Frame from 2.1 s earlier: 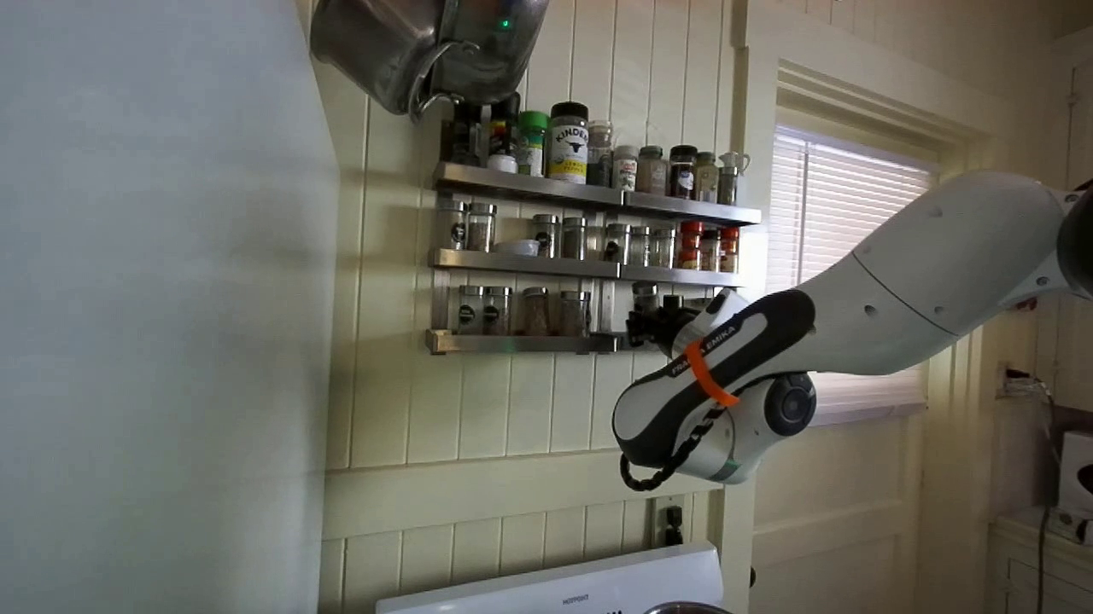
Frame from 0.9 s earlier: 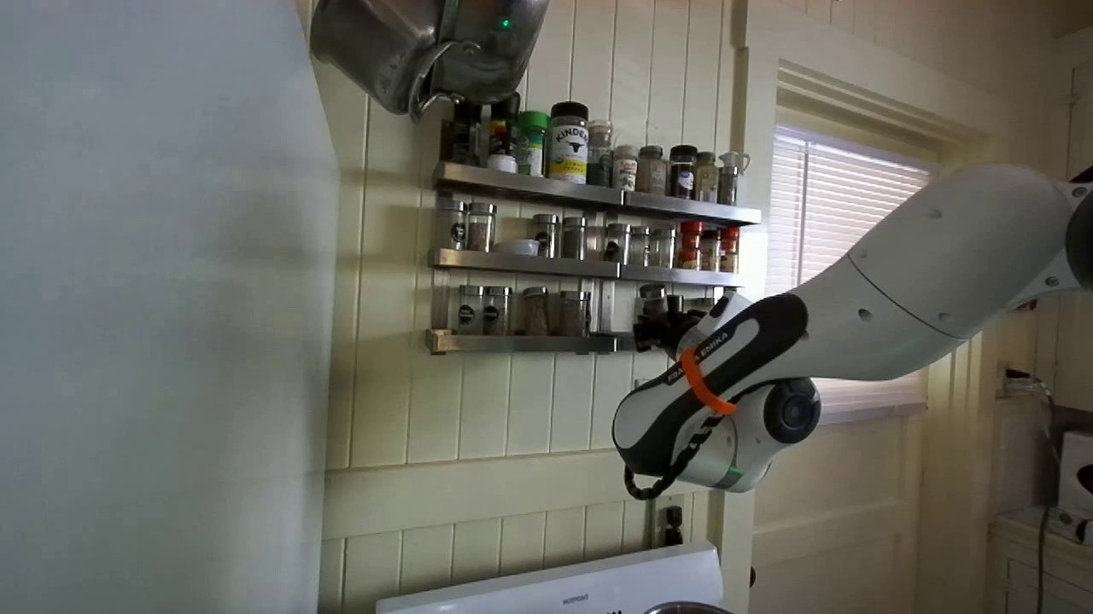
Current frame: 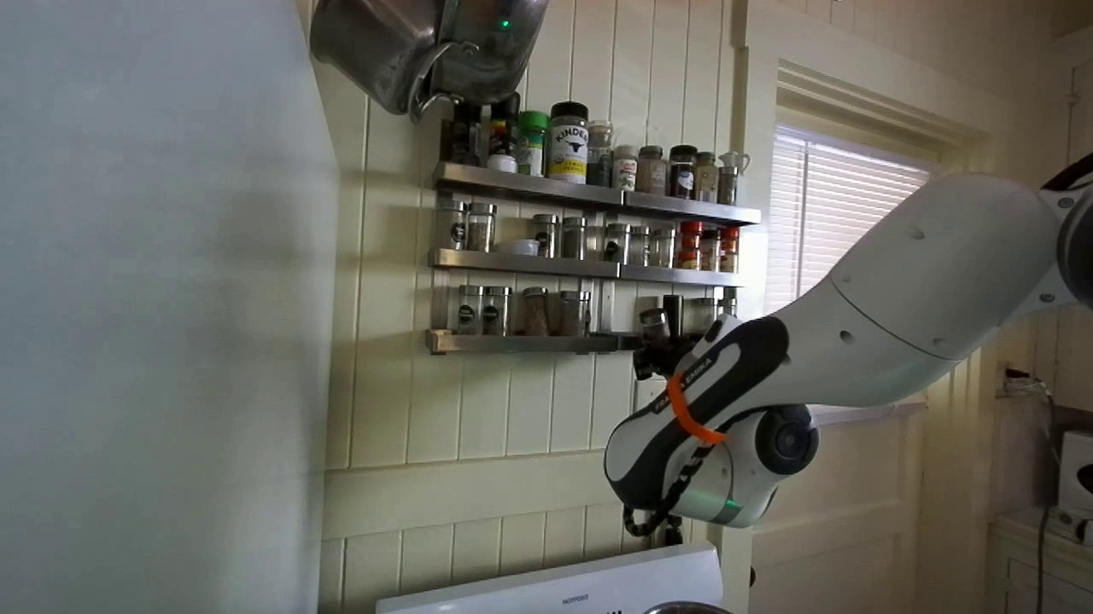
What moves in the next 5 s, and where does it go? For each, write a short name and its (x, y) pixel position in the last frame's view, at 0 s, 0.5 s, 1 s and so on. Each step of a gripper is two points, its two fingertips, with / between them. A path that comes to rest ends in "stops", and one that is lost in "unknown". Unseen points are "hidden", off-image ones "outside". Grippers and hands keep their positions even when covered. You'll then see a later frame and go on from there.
glass spice jar with silver lid: (659, 336) (669, 373) (693, 406) (703, 409) (710, 411) (725, 419) (716, 454) (700, 498) (693, 541) (692, 581) (700, 605)
gripper: (667, 340)/(643, 348) (677, 374)/(653, 384) (703, 409)/(678, 419) (713, 411)/(687, 420) (720, 414)/(694, 421) (734, 425)/(706, 426) (724, 467)/(695, 464) (711, 518)/(683, 515) (698, 557)/(670, 554) (704, 609)/(675, 605) outside

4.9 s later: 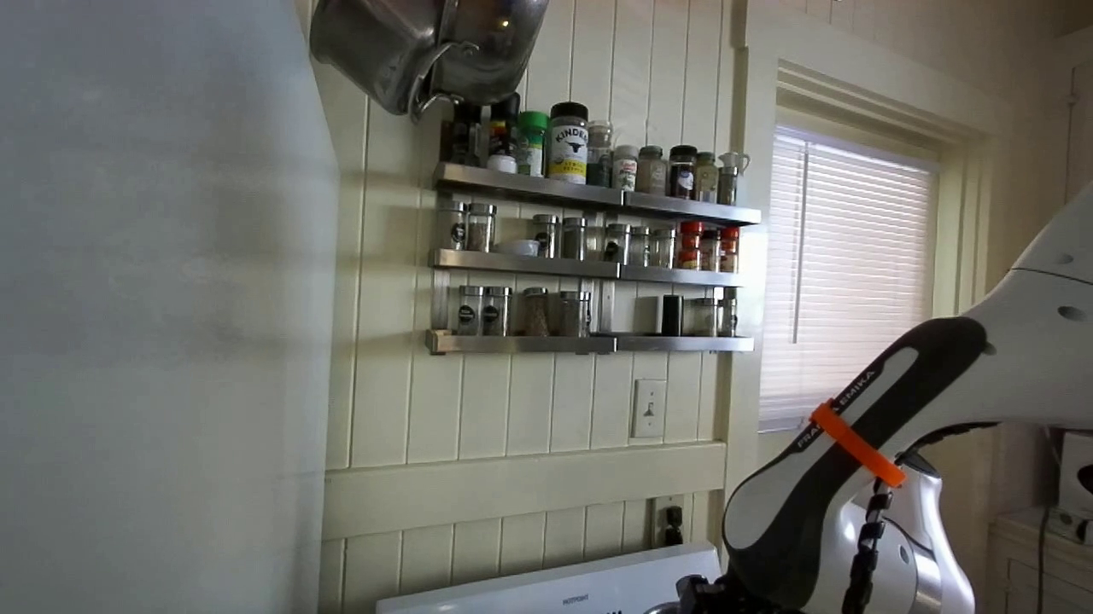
gripper: outside outside outside outside outside outside outside outside outside outside (747, 604)/outside

